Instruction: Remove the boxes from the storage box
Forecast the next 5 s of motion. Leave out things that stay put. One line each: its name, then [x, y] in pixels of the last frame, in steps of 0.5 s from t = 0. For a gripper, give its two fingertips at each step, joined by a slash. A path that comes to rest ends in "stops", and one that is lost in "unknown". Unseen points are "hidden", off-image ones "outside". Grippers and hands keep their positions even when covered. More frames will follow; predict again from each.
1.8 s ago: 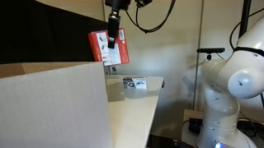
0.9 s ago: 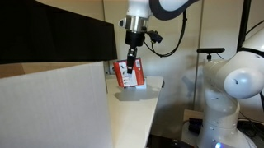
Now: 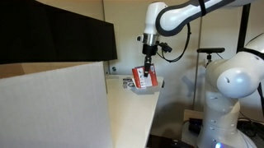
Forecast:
red and white product box: [145, 76] [142, 80] [142, 80] [142, 81] stops
gripper: [146, 74]/[146, 77] [143, 77]/[143, 80] [143, 78]/[142, 81] [142, 79]/[142, 82] [143, 78]/[142, 83] [143, 75]/[141, 80] [135, 61]/[134, 68] [119, 44]/[120, 53] [91, 33]/[90, 41] [38, 32]/[33, 39] outside

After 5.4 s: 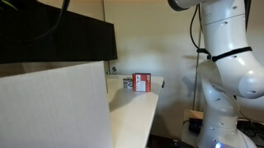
small white cardboard box: hidden hidden hidden hidden hidden hidden hidden hidden hidden [10, 52] [10, 32]

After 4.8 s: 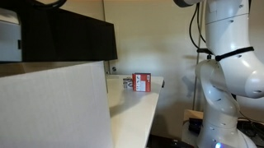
small white cardboard box: [9, 36] [11, 25] [13, 24] [27, 18] [55, 20] [82, 29] [96, 43] [108, 51] [114, 57] [120, 61] [127, 62]
gripper: outside outside outside [15, 17]/[9, 21] [66, 20]/[62, 22] [91, 33]/[85, 37] [103, 47]/[95, 52] [114, 52]/[107, 56] [118, 59]/[113, 63] [123, 63]/[119, 66] [132, 64]/[130, 67]

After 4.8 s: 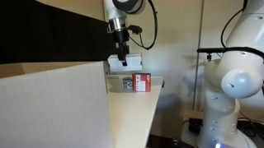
small white cardboard box: [125, 62] [130, 61] [134, 70] [135, 80] [136, 85] [138, 89] [139, 91] stops
gripper: [128, 65]/[126, 67] [132, 63]/[131, 65] [136, 71]/[135, 73] [137, 80]/[136, 83] [136, 87]/[134, 91] [141, 90]/[138, 94] [142, 89]/[139, 93] [144, 87]/[139, 93] [142, 85]/[137, 91] [138, 75]/[132, 80] [137, 67]/[132, 71]

